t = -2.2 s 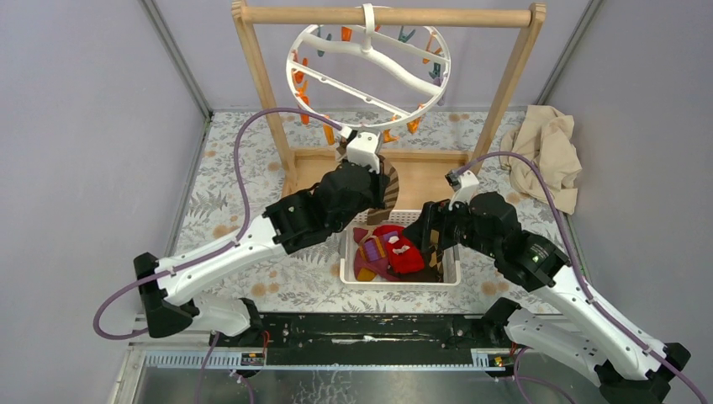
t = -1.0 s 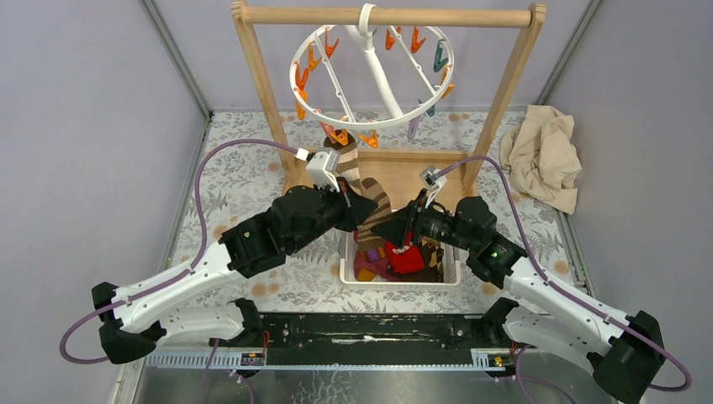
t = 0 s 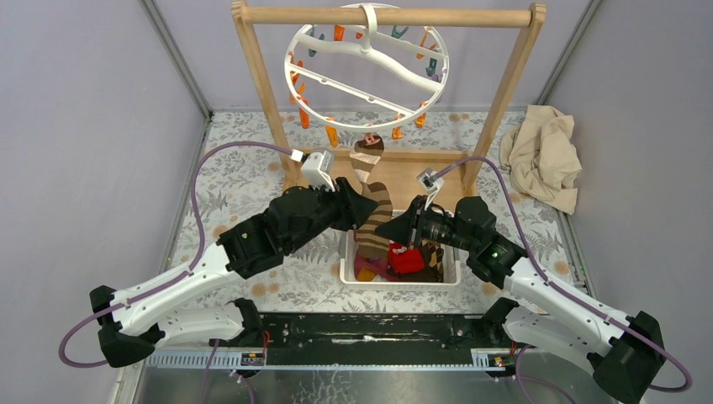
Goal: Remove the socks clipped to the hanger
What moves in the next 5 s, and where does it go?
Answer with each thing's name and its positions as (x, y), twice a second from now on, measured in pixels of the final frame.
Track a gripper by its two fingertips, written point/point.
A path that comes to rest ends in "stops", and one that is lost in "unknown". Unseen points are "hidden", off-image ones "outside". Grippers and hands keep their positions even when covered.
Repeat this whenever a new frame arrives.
brown striped sock: (372, 204) (379, 204) (384, 205) (385, 208) stops
robot's left gripper: (365, 201)/(378, 203) (355, 195)/(376, 200) (352, 181)/(375, 190) (355, 162)/(381, 178) (353, 158)/(386, 178) (349, 163)/(382, 183) (343, 155)/(375, 177) (352, 143)/(377, 170) (354, 137)/(378, 168) (362, 136)/(387, 164) (368, 135)/(389, 159)

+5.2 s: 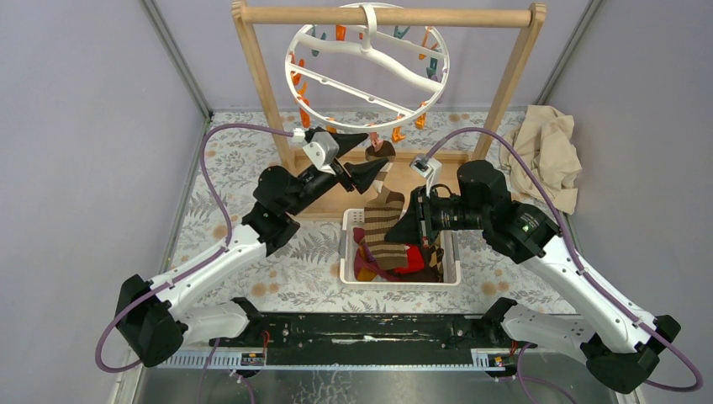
robot's left gripper: (369, 135)/(389, 156) (370, 131)/(389, 151) (369, 128)/(385, 144) (368, 127)/(381, 140) (369, 129)/(379, 138) (369, 128)/(376, 135) (369, 129)/(376, 135) (367, 129)/(374, 135) (361, 125)/(377, 138) (345, 122)/(376, 144) (332, 136)/(363, 158)

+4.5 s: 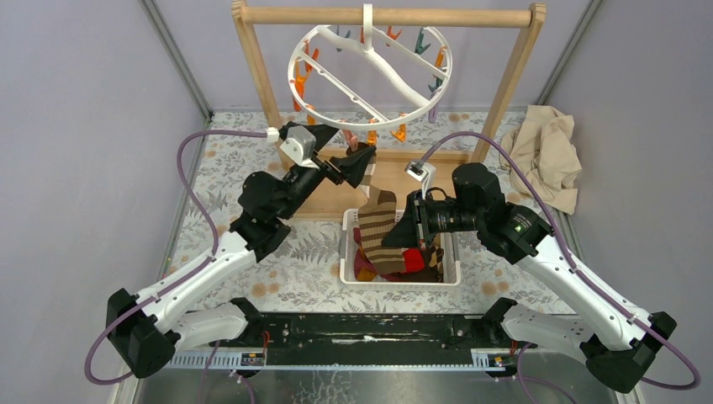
robot's left gripper: (345, 122)/(376, 145) (332, 136)/(363, 158) (322, 161)/(350, 180) (326, 178)/(352, 194) (328, 187)/(353, 201) (346, 189)/(370, 202) (359, 159)/(382, 177) (364, 147)/(392, 169) (359, 135)/(390, 158) (359, 127)/(389, 149) (363, 129)/(388, 146)

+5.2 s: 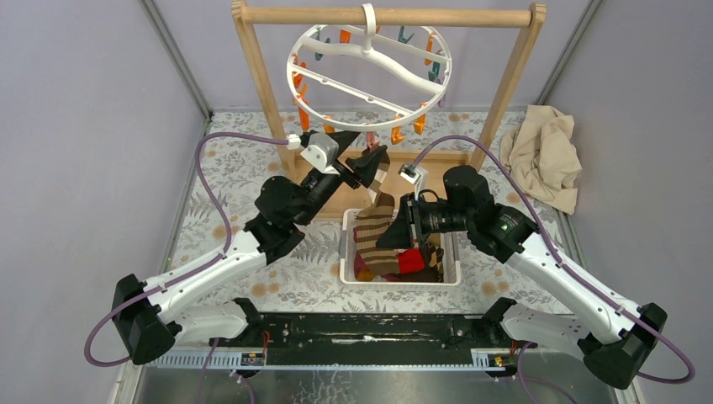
brown striped sock: (375, 218) (378, 232) (381, 247) (387, 254) (399, 249) (413, 252) (416, 251) (418, 251) (423, 252) stops
robot's left gripper: (364, 128)/(387, 144) (370, 130)/(380, 136) (372, 130)/(380, 135) (362, 132)/(391, 151) (355, 148)/(386, 170) (350, 168)/(380, 189) (348, 175)/(377, 196) (345, 178)/(375, 198) (345, 182)/(375, 201) (350, 188)/(381, 204) (342, 203)/(374, 214)
robot's right gripper: (377, 243)/(377, 243) (377, 244)/(377, 244) (378, 246)/(378, 246) (382, 247)/(382, 247) (393, 241)/(393, 241) (411, 255)/(411, 255) (421, 255)/(432, 253) (412, 239)/(427, 235) (400, 254)/(420, 249) (412, 254)/(434, 253) (406, 235)/(430, 233)

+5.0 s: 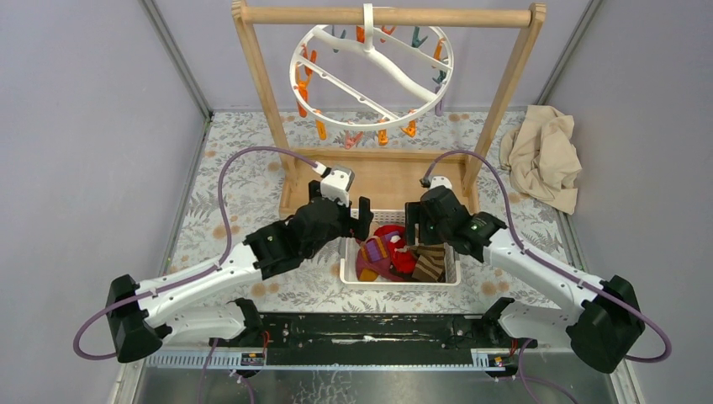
brown striped sock: (428, 252) (428, 252) (428, 251) (426, 251) (424, 251) (424, 251) (424, 251) (424, 251) (423, 249) (418, 238) (408, 220)
white round clip hanger: (372, 70) (367, 71) (371, 71) (368, 69) (370, 53) (368, 32) (370, 24) stops
wooden hanger stand: (384, 121) (384, 121) (384, 121) (384, 119) (383, 109) (383, 96) (384, 92) stops
white plastic basket: (400, 248) (400, 248) (400, 248) (398, 249) (397, 250) (397, 250) (397, 250) (397, 250) (396, 247) (391, 235) (383, 216)
red sock: (398, 249) (398, 249) (398, 249) (395, 249) (393, 249) (393, 249) (393, 249) (393, 249) (392, 246) (388, 232) (379, 214)
purple and orange sock: (373, 256) (373, 256) (373, 256) (370, 257) (369, 257) (369, 257) (369, 257) (369, 257) (368, 253) (363, 237) (355, 220)
robot's left gripper: (341, 203)/(373, 215) (314, 206)/(343, 209) (302, 222)/(332, 221) (299, 225)/(327, 220) (300, 212)/(327, 206) (307, 184)/(333, 179) (304, 173)/(332, 167) (314, 209)/(344, 208) (318, 231)/(348, 232) (330, 223)/(346, 224) (317, 204)/(333, 203)
robot's right gripper: (405, 234)/(430, 232) (411, 230)/(437, 228) (458, 217)/(481, 228) (454, 227)/(474, 239) (452, 209)/(471, 221) (446, 186)/(465, 198) (455, 174)/(475, 184) (453, 202)/(473, 210) (442, 226)/(459, 230) (444, 222)/(447, 222) (433, 202)/(436, 202)

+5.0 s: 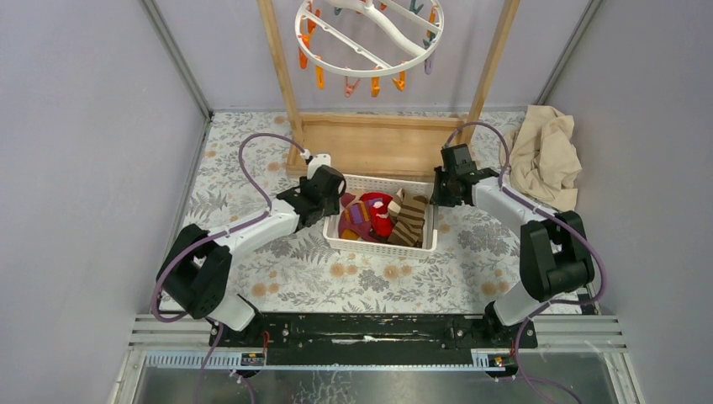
robot's left gripper: (316, 204)/(332, 203) (307, 201)/(330, 200) (287, 175)/(320, 171) (263, 177)/(295, 171) (250, 203)/(280, 198) (249, 192)/(278, 187) (251, 197)/(279, 194) (256, 191)/(284, 190) stops
robot's right gripper: (432, 202)/(435, 202) (416, 194)/(444, 197) (445, 164)/(479, 165) (466, 182)/(499, 185) (465, 200)/(496, 205) (468, 199)/(498, 205) (475, 198)/(505, 206) (468, 196)/(498, 200) stops

